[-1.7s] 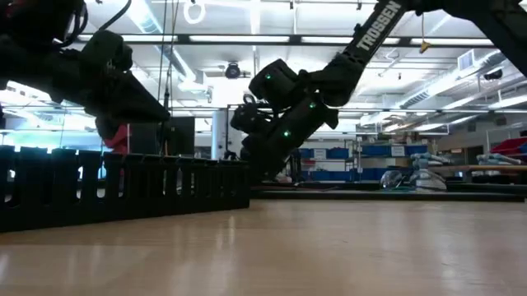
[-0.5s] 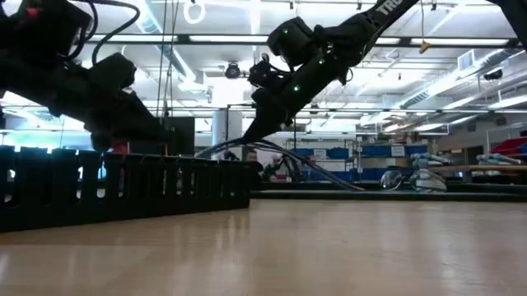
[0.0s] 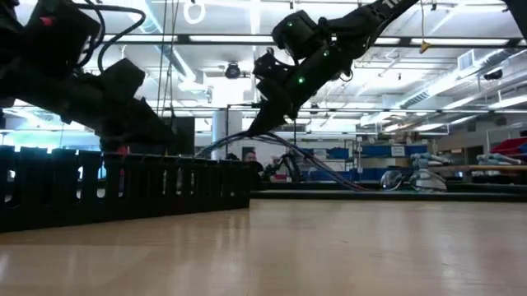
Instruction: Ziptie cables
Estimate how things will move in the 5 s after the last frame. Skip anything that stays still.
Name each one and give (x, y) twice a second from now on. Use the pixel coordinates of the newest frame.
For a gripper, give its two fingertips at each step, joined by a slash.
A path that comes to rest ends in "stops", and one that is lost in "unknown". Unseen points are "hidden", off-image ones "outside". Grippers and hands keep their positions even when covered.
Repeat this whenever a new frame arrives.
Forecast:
multicolored cable bundle: (243, 148) (234, 149) (226, 149) (223, 156) (225, 167) (226, 178) (226, 178) (226, 178) (226, 179) stops
black zip tie: (175, 138) (180, 132) (186, 126) (189, 126) (192, 131) (194, 136) (198, 133) (199, 130) (201, 131) (205, 137) (212, 142)
left gripper: (178, 142)/(175, 138) (184, 130)/(182, 126) (190, 118)/(188, 113) (193, 119)/(192, 115) (196, 129)/(194, 125) (198, 139)/(197, 135) (203, 136)/(201, 132) (206, 134)/(204, 130) (206, 135)/(204, 131) (208, 131)/(206, 124) (200, 110)/(204, 103)
right gripper: (248, 137)/(245, 134) (239, 140)/(236, 136) (230, 142)/(228, 138) (220, 134)/(218, 126) (210, 118)/(207, 106) (199, 102)/(196, 85) (199, 100)/(194, 86) (197, 97)/(192, 88) (195, 96)/(193, 91) (201, 109)/(199, 105) (207, 120)/(205, 116)

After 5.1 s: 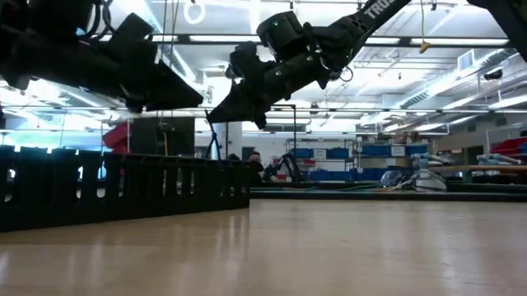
multicolored cable bundle: (226, 183) (226, 178) (226, 174) (226, 173) (226, 171) (224, 177) (225, 177) (226, 176) (226, 175) stops
black zip tie: (213, 143) (205, 134) (203, 130) (203, 128) (203, 127) (196, 136) (196, 134) (199, 128) (200, 127) (201, 124) (201, 122)
left gripper: (198, 105)/(203, 99) (198, 113)/(203, 108) (205, 112)/(207, 107) (203, 113)/(203, 109) (203, 111)/(203, 107) (199, 127)/(198, 123) (199, 126)/(199, 122) (203, 118)/(203, 114) (204, 115)/(204, 111) stops
right gripper: (208, 122)/(207, 118) (200, 105)/(198, 101) (197, 97)/(195, 93) (196, 99)/(194, 95) (194, 93)/(192, 89) (194, 75)/(191, 71) (199, 82)/(196, 75) (202, 98)/(198, 86) (198, 101)/(194, 91) (197, 99)/(194, 95) (194, 91)/(193, 86)

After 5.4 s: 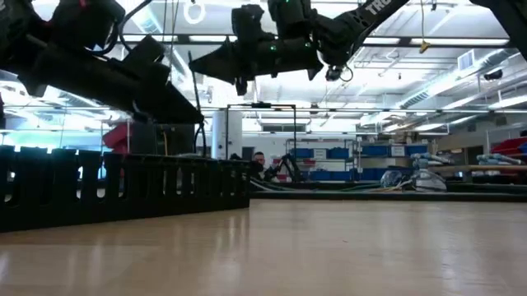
multicolored cable bundle: (226, 170) (226, 168) (227, 170) (228, 173) (228, 173) (228, 173) (228, 173) (227, 174) (225, 178) (224, 181) (224, 182)
black zip tie: (199, 117) (203, 114) (206, 117) (209, 121) (207, 118) (207, 118) (206, 118) (205, 117) (207, 118) stops
left gripper: (203, 122)/(203, 118) (202, 126)/(202, 122) (202, 120)/(206, 114) (204, 110)/(211, 101) (205, 115)/(212, 107) (212, 119)/(220, 113) (212, 124)/(217, 119) (210, 136)/(212, 131) (204, 152)/(205, 148) (200, 163)/(201, 159) (200, 165)/(200, 161)
right gripper: (190, 68)/(189, 64) (194, 66)/(193, 62) (197, 70)/(195, 66) (198, 76)/(196, 72) (198, 73)/(197, 69) (198, 72)/(197, 68) (198, 73)/(197, 69) (202, 70)/(201, 66) (209, 69)/(207, 65) (212, 70)/(211, 66) (213, 70)/(211, 66)

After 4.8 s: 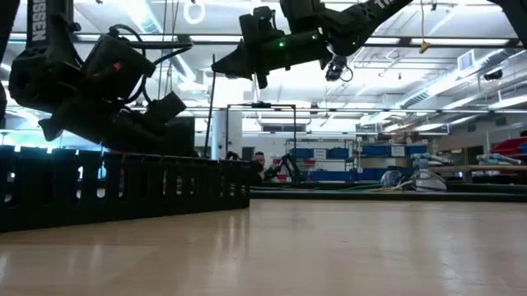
multicolored cable bundle: (224, 182) (224, 182) (226, 179) (228, 175) (229, 165) (218, 129) (208, 94) (198, 65) (189, 62) stops
black slotted cable duct: (119, 186) (119, 186) (119, 186) (119, 186) (119, 186) (119, 186) (119, 186) (119, 186) (120, 186) (121, 186) (136, 184)
left gripper: (200, 164)/(201, 160) (199, 166)/(200, 162) (202, 163)/(204, 159) (209, 158)/(211, 153) (214, 154)/(217, 149) outside outside outside outside outside outside
right gripper: (212, 70)/(211, 66) (213, 70)/(211, 66) (218, 78)/(215, 71) (226, 89)/(222, 79) (237, 99)/(231, 84) (259, 99)/(256, 81) (282, 99)/(281, 77) (286, 110)/(288, 87) (230, 155)/(235, 138) (235, 167)/(239, 160) (271, 185)/(273, 172)

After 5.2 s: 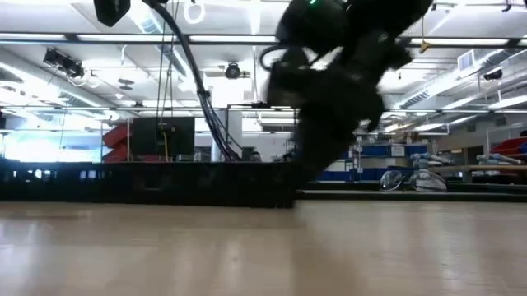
multicolored cable bundle: (190, 61) (193, 48) (197, 39) (249, 37) (335, 25) (355, 35) (340, 47) (331, 50) (330, 52) (330, 53) (332, 42)
black slotted cable duct: (147, 183) (243, 162) (252, 185) stops
right gripper: (288, 187)/(291, 174) (417, 161)/(413, 153) (426, 132)/(404, 141) (387, 77)/(381, 76) (383, 75)/(378, 70) (373, 71)/(364, 63) (353, 62)/(340, 48) (337, 59)/(325, 37) (322, 70)/(315, 50) (315, 91)/(310, 82) (324, 89)/(319, 84)

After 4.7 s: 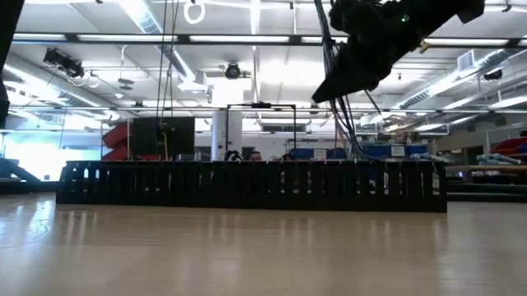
multicolored cable bundle: (329, 53) (334, 35) (279, 72) (224, 109) (192, 133) (196, 136) (199, 138) (212, 145) (227, 159) (235, 178) (232, 178)
black zip tie: hidden hidden hidden hidden (152, 68) (153, 72) (147, 77) (152, 86) (160, 96) (161, 86) (158, 86)
left gripper: outside outside outside outside (111, 155)/(120, 151) (117, 164)/(126, 161) (119, 176)/(128, 173) (130, 170)/(139, 166) (138, 157)/(147, 154) stops
right gripper: (316, 103)/(312, 98) (329, 81)/(324, 75) (304, 104)/(298, 99) (279, 127)/(273, 124) (265, 136)/(259, 134) (268, 135)/(262, 132) (268, 133)/(261, 131) (289, 136)/(282, 134) (317, 142)/(311, 141) (332, 149)/(326, 148) (331, 153)/(325, 152)

